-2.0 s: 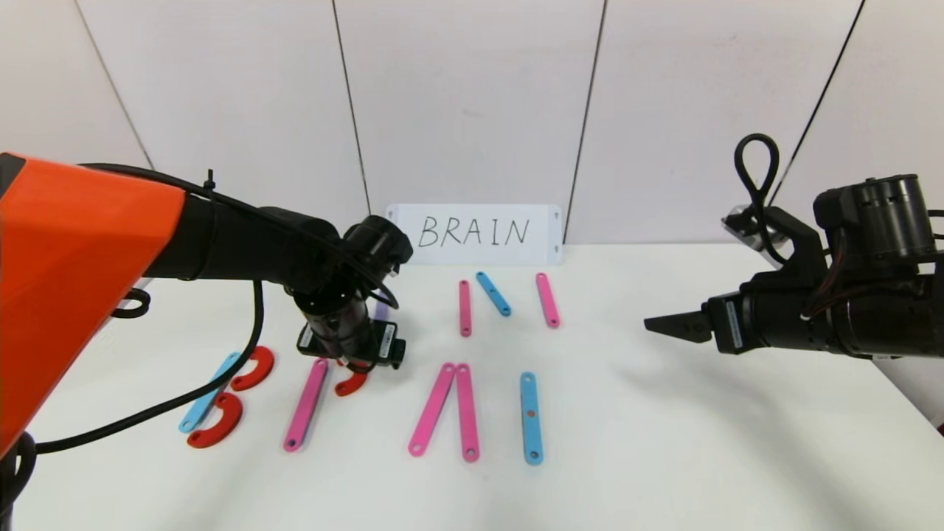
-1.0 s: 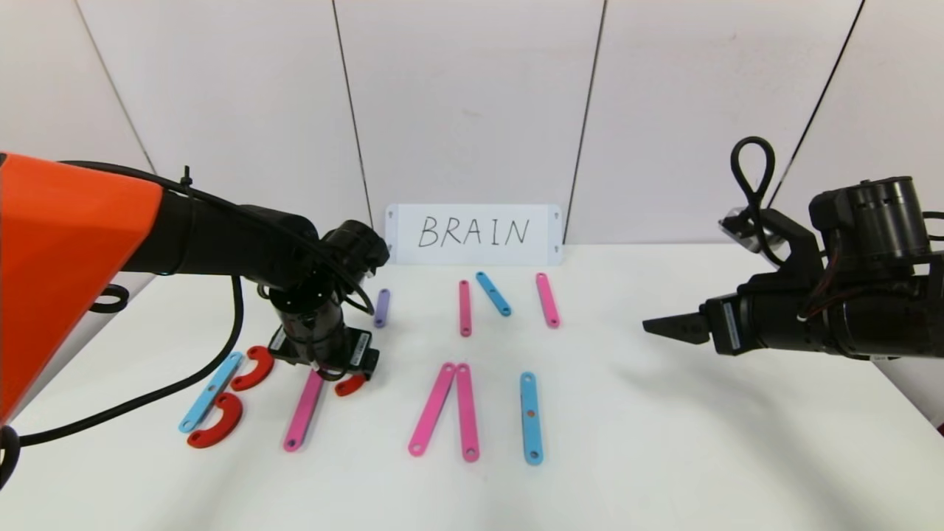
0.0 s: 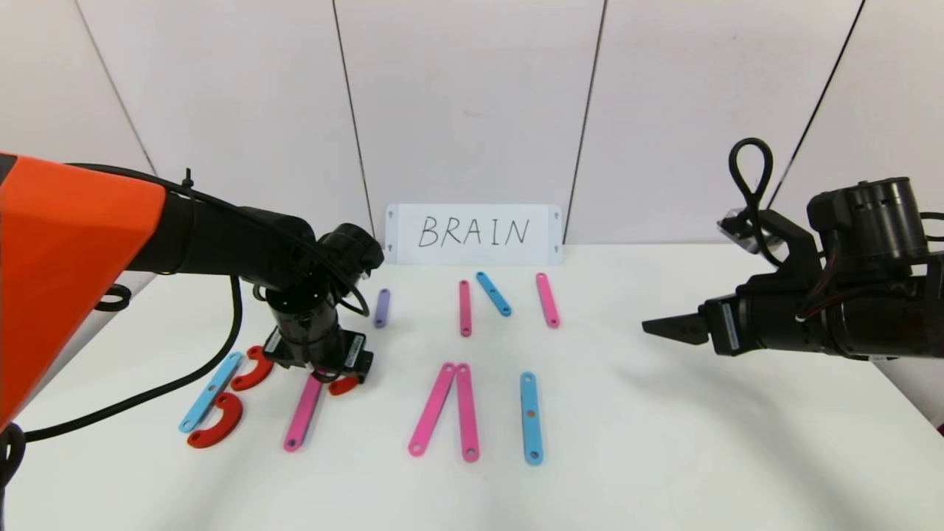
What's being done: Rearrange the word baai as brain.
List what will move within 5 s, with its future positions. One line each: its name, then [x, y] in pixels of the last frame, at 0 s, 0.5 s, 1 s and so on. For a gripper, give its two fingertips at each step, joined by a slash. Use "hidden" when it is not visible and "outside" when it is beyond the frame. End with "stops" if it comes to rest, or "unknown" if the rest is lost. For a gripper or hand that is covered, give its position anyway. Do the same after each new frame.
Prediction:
short purple strip: [382, 308] [382, 308] [382, 308] [382, 308] [378, 308] [373, 308] [365, 314] [352, 329] [335, 370] [338, 381] [340, 396]
robot's left gripper: [290, 362]/[357, 376] [294, 348]/[361, 362] [340, 304]/[399, 309] [349, 300]/[404, 302] [361, 304]/[389, 305] [371, 306]/[378, 306] [365, 300]/[374, 299] [345, 327]/[355, 325] [330, 369]/[341, 366] [333, 380]/[343, 376] [333, 397]/[343, 393]

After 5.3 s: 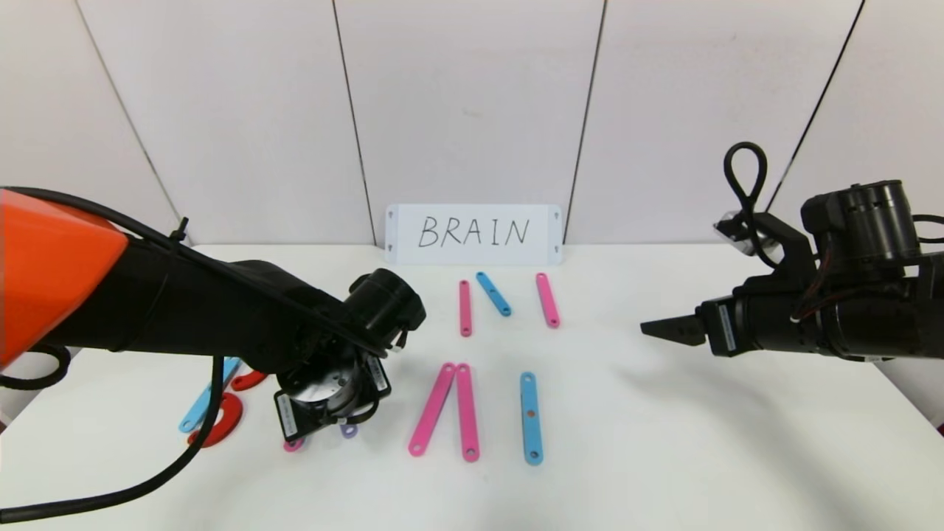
short purple strip: [342, 406] [338, 415] [339, 421] [336, 425] [332, 428] stops
robot's left gripper: [336, 404]/[346, 399] [330, 414]/[340, 409] [331, 418]/[341, 413] [318, 423]/[350, 408] [302, 430]/[374, 396] [307, 430]/[380, 394] [310, 420]/[384, 383] [298, 360]/[375, 341] [298, 291]/[358, 291] [270, 261]/[325, 267] [244, 233]/[299, 236]
robot's right gripper: [652, 325]/[708, 312] [652, 325]/[708, 312] [652, 325]/[708, 311] [652, 325]/[708, 312] [652, 326]/[708, 312] [652, 326]/[708, 312] [652, 325]/[708, 312] [652, 325]/[708, 311] [653, 323]/[708, 309] [641, 303]/[696, 289] [580, 249]/[643, 238]

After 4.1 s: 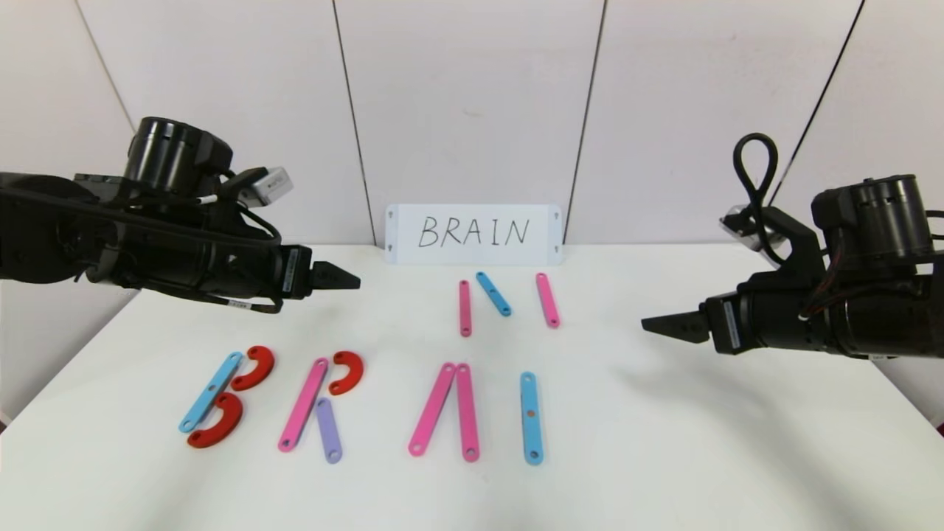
dark pink strip: [465, 308] [465, 308] [465, 308] [465, 308] [465, 308] [465, 308] [465, 308] [464, 308] [456, 308] [469, 304] [515, 328]
robot's left gripper: [293, 281]/[351, 282] [264, 256]/[319, 261] [234, 228]/[288, 231] [227, 225]/[279, 226] [231, 229]/[283, 231] [246, 237]/[297, 240] [252, 240]/[303, 244] stops
robot's right gripper: [653, 321]/[708, 307] [630, 289]/[686, 275] [559, 246]/[621, 233] [492, 257]/[551, 246] [454, 290]/[511, 278] [441, 305]/[495, 291] [435, 308]/[487, 295] [443, 307]/[477, 299] [457, 305]/[464, 303] [463, 290]/[471, 288] [507, 298]/[515, 298]

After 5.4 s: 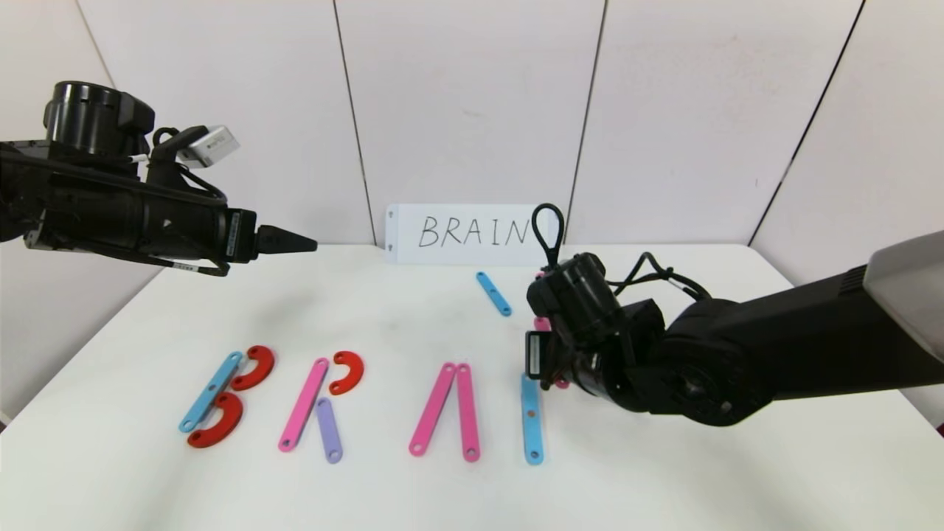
dark pink strip: [552, 353] [569, 384] [578, 400] [583, 408] stops
robot's right gripper: [551, 346]/[561, 346] [568, 377]/[578, 378] [579, 395]/[589, 396] [582, 397]/[597, 398] [562, 395]/[623, 399] [557, 380]/[630, 380] [546, 317]/[610, 307] [524, 272]/[582, 258] [499, 280]/[547, 260] [485, 302]/[529, 281] [474, 291]/[518, 271]

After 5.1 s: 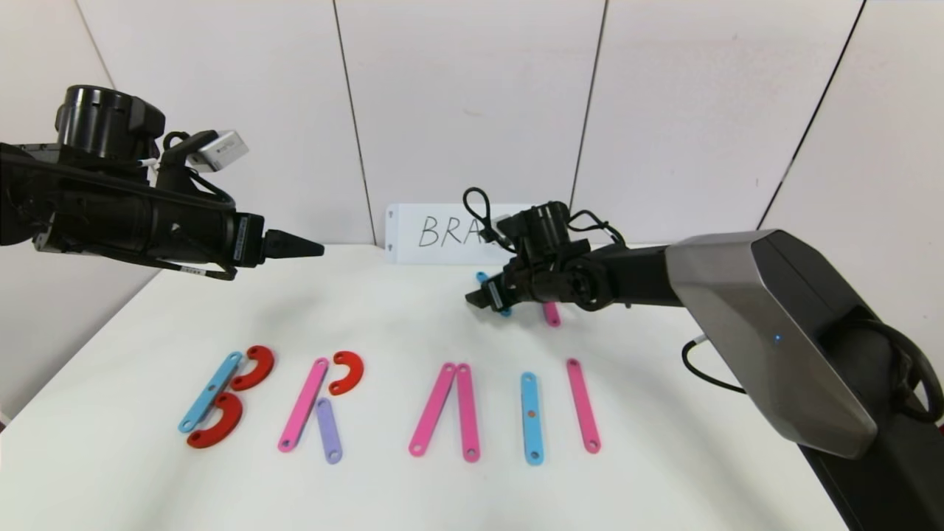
blue strip: [494, 294] [494, 294] [496, 294] [496, 286] [497, 279] [523, 274] [586, 308] [631, 356] [640, 387] [631, 381] [627, 384]
robot's right gripper: [474, 293]/[517, 272] [473, 298]/[516, 279] [483, 296]/[507, 286] [492, 292]/[498, 290] [494, 285]/[500, 283] [516, 265]/[522, 263] [593, 310]/[599, 306] [635, 352]/[641, 348] [642, 386]/[647, 382] [631, 378]/[637, 373] [628, 382]/[633, 377]

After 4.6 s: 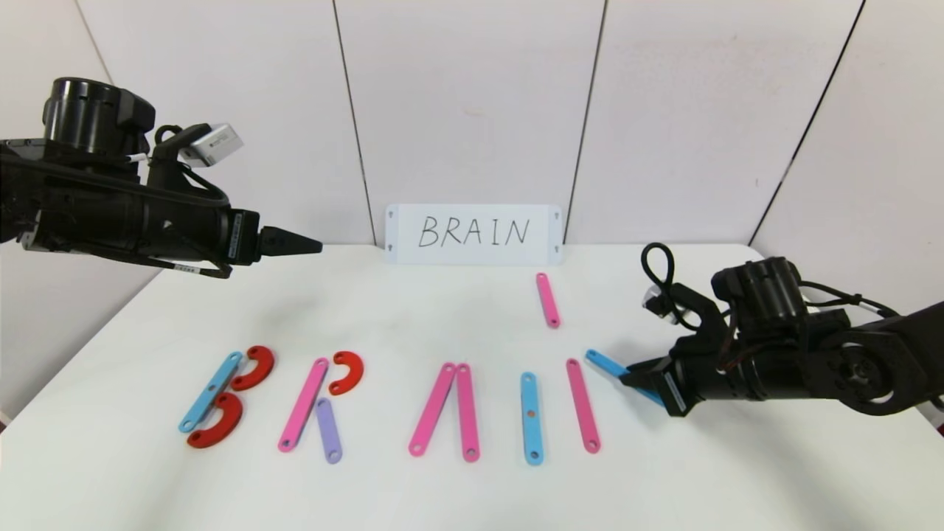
blue strip: [628, 379] [627, 386] [625, 392] [625, 392] [625, 392] [623, 395] stops
robot's right gripper: [629, 376]/[635, 372] [627, 383]/[634, 377] [617, 392]/[648, 367] [602, 386]/[646, 367] [597, 400]/[642, 381] [596, 419]/[641, 397] [594, 420]/[640, 397] [579, 387]/[625, 367] [569, 378]/[615, 360] [560, 376]/[606, 359] [553, 380]/[599, 362]

